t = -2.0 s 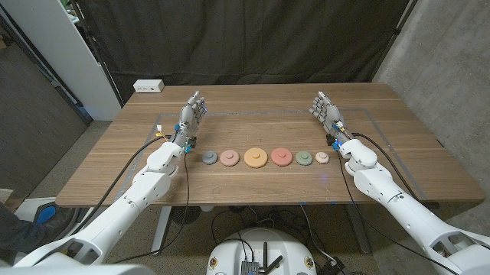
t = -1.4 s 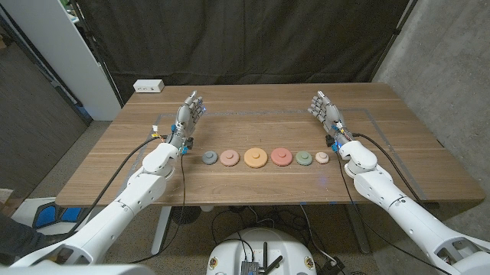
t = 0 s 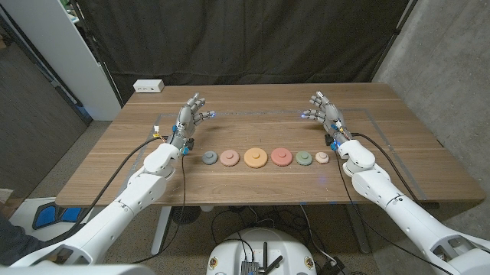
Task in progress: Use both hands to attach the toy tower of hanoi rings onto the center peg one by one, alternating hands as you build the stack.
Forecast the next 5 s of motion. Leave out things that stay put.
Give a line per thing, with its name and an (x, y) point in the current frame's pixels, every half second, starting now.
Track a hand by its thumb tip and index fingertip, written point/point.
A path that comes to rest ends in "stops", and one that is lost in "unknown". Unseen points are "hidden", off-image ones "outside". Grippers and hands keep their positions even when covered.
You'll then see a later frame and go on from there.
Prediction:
left robot hand: (198, 93)/(204, 100) (200, 95)/(204, 102) (201, 97)/(205, 102) (203, 99)/(205, 102) (207, 103)/(205, 101) (209, 105)/(204, 99) (211, 104)/(204, 98) (211, 102)/(203, 93) (213, 101)/(203, 92) (216, 102)/(204, 92) (220, 105)/(207, 92)
right robot hand: (317, 92)/(311, 97) (314, 95)/(309, 100) (312, 97)/(308, 103) (311, 99)/(309, 103) (311, 102)/(312, 100) (309, 105)/(314, 100) stops

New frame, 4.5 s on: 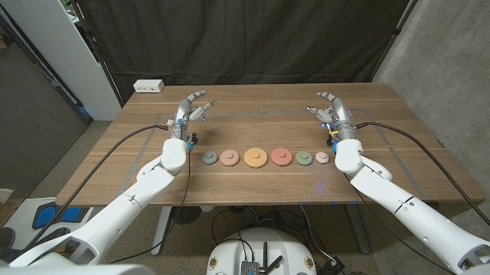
left robot hand: (216, 102)/(204, 92) (220, 105)/(207, 92) (220, 107)/(207, 94) (220, 109)/(208, 95) (221, 111)/(210, 96) (223, 113)/(212, 98) (223, 115)/(214, 100) (222, 116)/(213, 102) (220, 117)/(212, 103) (219, 117)/(211, 102) (216, 118)/(209, 103)
right robot hand: (307, 108)/(317, 93) (309, 108)/(319, 94) (306, 110)/(314, 94) (304, 112)/(311, 95) (303, 114)/(308, 96) (302, 116)/(306, 98) (302, 119)/(304, 100) (301, 121)/(303, 103) (298, 122)/(300, 105) (296, 124)/(297, 106) (295, 129)/(296, 109)

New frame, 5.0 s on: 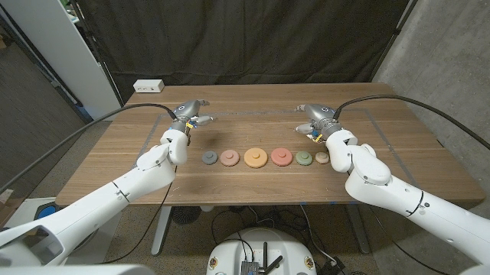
right robot hand: (295, 129)/(296, 109) (293, 134)/(292, 114) (291, 139)/(289, 118) (289, 144)/(287, 122) (286, 149)/(285, 126) (283, 153)/(283, 130) (281, 158)/(281, 134) (279, 163)/(280, 137) (279, 165)/(280, 140) (280, 167)/(280, 142) (281, 169)/(281, 145)

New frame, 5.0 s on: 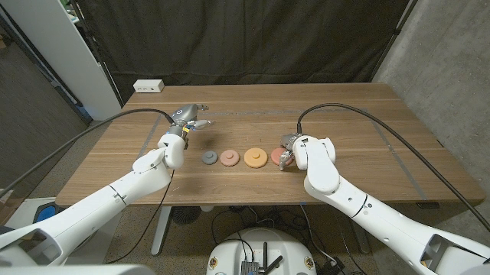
red toy disc: (282, 157) (282, 157) (282, 157) (282, 157) (281, 157) (281, 157) (281, 157) (281, 156) (280, 152) (275, 148) (267, 146)
right robot hand: (281, 169)/(281, 145) (280, 169)/(280, 145) (280, 168)/(280, 146) (279, 168)/(279, 146) (279, 168)/(279, 147) (280, 169)/(278, 147) (281, 168)/(277, 147) (281, 168)/(277, 147) (280, 163)/(276, 142) (276, 160)/(271, 138) (269, 157)/(262, 136)

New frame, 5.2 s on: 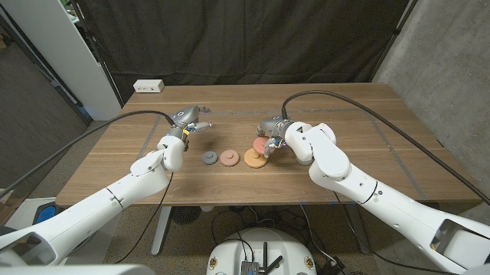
red toy disc: (264, 145) (258, 146) (255, 148) (254, 151) (255, 154) stops
right robot hand: (266, 157)/(259, 135) (260, 157)/(252, 136) (258, 159)/(250, 139) (257, 162)/(249, 142) (258, 164)/(250, 144) (259, 164)/(251, 145) stops

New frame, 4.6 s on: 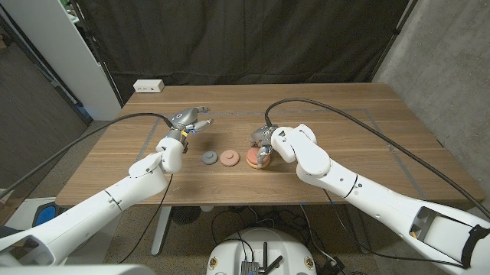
right robot hand: (260, 166)/(253, 147) (260, 163)/(255, 144) (260, 164)/(254, 145) (260, 164)/(253, 145) (260, 164)/(252, 144) (262, 158)/(255, 139) (265, 150)/(261, 131) (274, 141)/(271, 122) (285, 132)/(283, 114) (292, 128)/(291, 109) (297, 126)/(297, 108)

